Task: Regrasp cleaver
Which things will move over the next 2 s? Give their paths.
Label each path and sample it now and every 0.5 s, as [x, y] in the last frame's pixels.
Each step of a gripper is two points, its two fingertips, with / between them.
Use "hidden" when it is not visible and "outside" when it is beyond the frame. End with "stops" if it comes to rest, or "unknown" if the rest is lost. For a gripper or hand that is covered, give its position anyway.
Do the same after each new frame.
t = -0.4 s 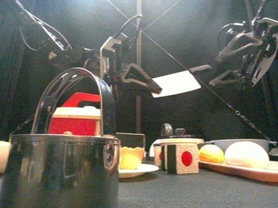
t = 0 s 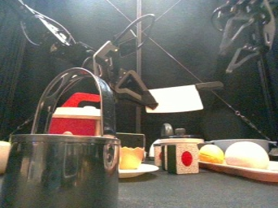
cleaver with dark handle: [179, 98] [197, 87] [203, 86] [205, 87] [206, 89]
left gripper: [156, 106]/[154, 108] [170, 98]/[167, 100] [178, 96]/[175, 98] [179, 98]/[176, 100] [180, 99]/[177, 101]
right gripper: [218, 64]/[218, 80] [238, 49]/[227, 74] [241, 72]/[238, 83] [243, 74]/[239, 84] [244, 76]/[240, 85]

